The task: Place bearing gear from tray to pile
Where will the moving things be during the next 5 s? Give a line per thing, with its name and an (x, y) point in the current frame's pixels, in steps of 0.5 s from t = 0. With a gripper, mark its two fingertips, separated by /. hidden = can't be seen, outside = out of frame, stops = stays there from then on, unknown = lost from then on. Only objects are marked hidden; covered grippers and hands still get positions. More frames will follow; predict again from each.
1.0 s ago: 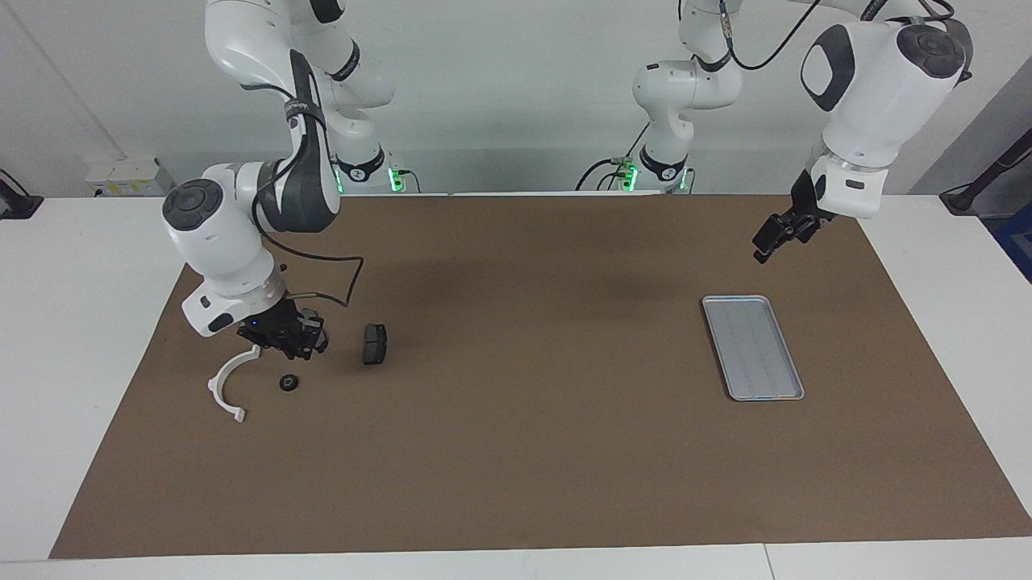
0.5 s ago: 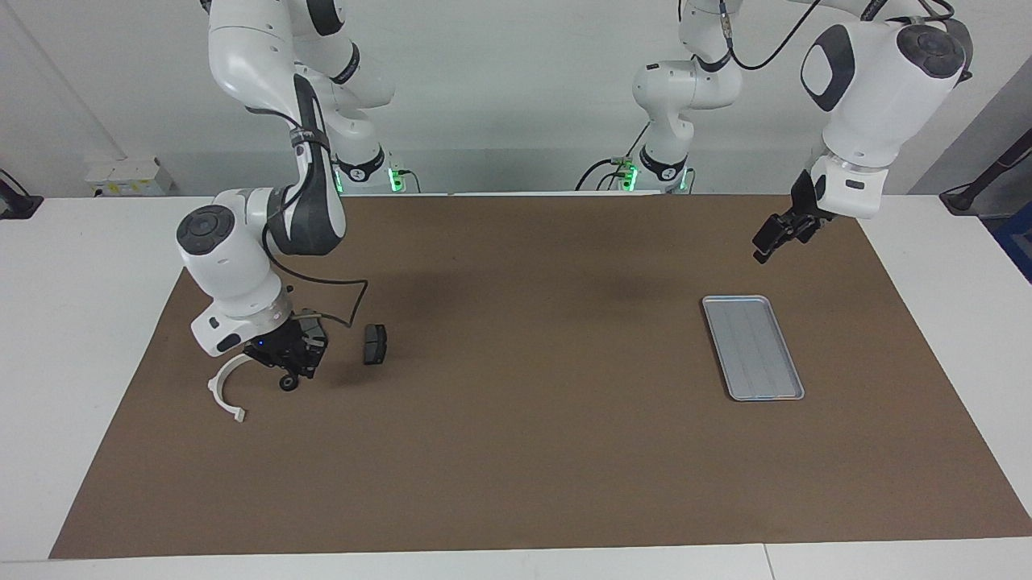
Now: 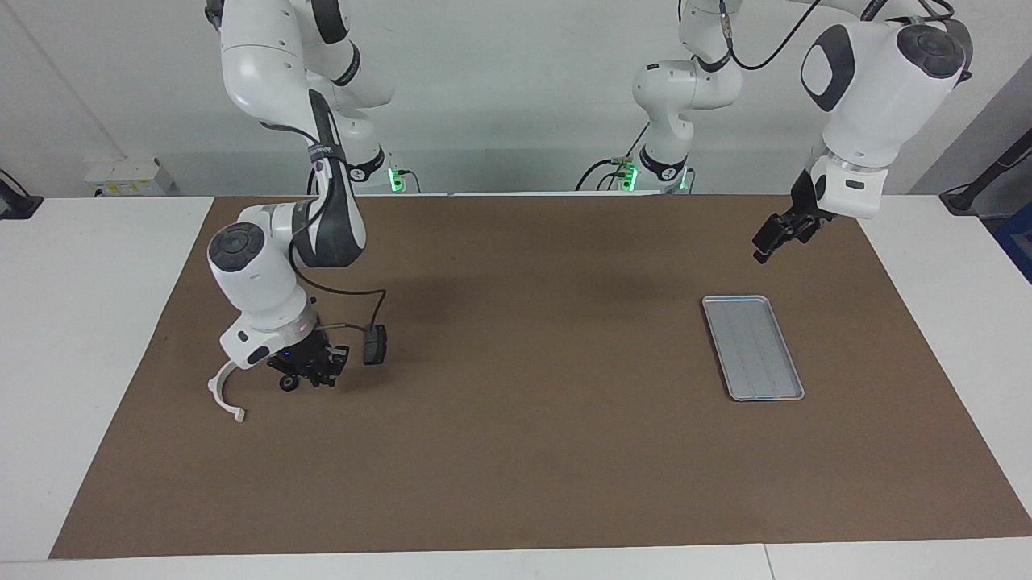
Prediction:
robot's right gripper: (318, 384)/(330, 383) (327, 390)/(338, 390) (329, 388)/(341, 388) (331, 389)/(342, 388) (324, 388)/(347, 387) (315, 373)/(342, 372) (259, 316)/(313, 314) (202, 248)/(262, 248) (192, 212)/(253, 213) (196, 212)/(256, 214) (201, 215)/(260, 216)

